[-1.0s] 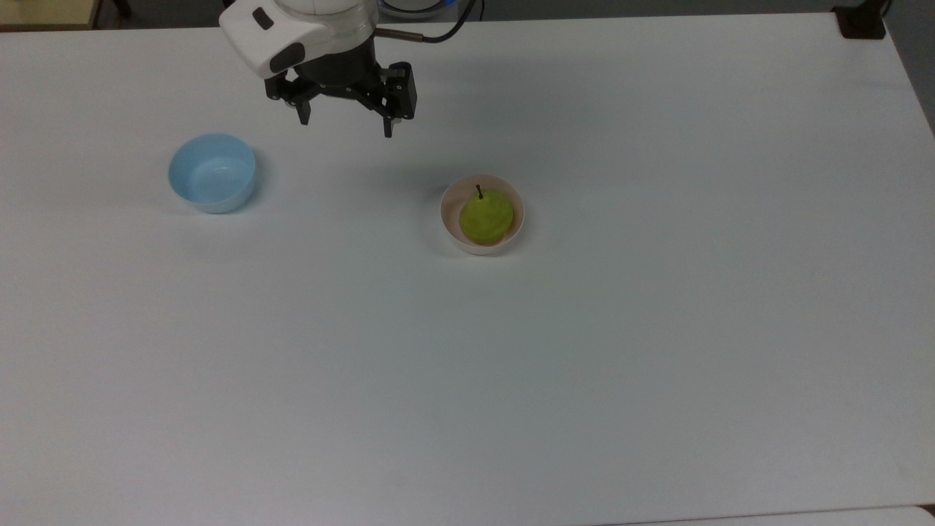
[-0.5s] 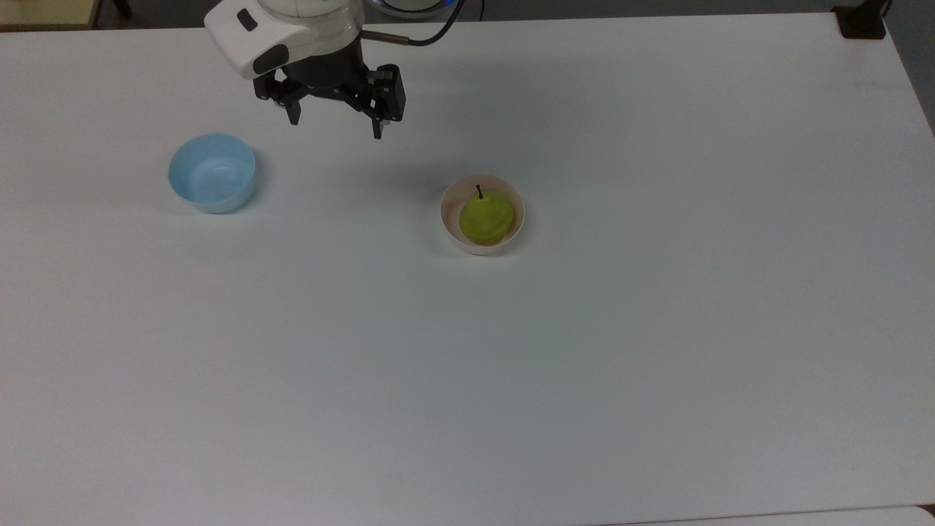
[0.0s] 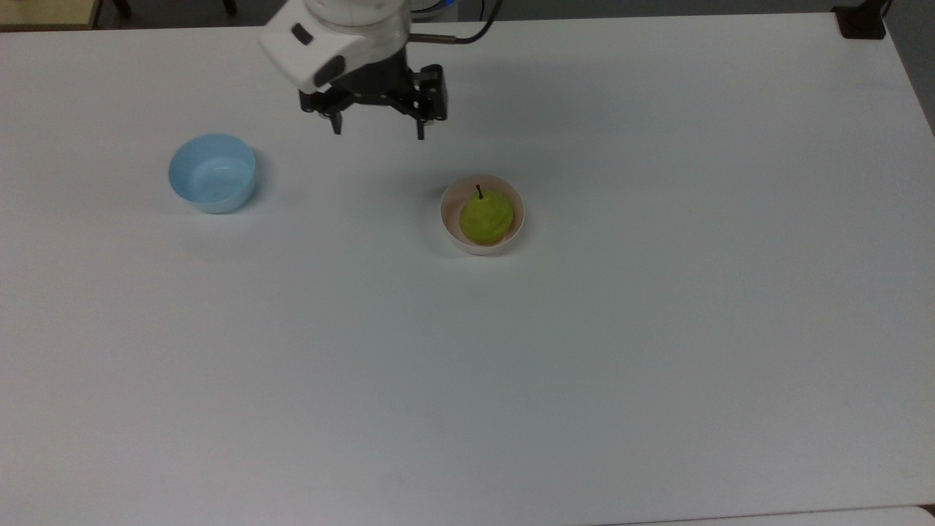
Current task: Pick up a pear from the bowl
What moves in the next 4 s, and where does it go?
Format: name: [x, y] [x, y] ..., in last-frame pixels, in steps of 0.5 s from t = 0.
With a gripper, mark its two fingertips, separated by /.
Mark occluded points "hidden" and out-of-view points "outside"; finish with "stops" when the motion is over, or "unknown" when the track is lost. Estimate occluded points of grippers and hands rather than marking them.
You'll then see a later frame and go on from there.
green pear: [486, 218] [486, 218] [486, 218] [486, 218] [477, 212] [430, 191] [363, 199] [362, 232] [361, 245]
gripper: [344, 130]/[419, 134] [432, 168]/[500, 162] [451, 210]/[514, 204] [467, 219]/[511, 213] [460, 214]/[505, 210] [405, 183]/[456, 182] [327, 188]/[377, 188] [336, 230]/[387, 230] [316, 215]/[385, 216]

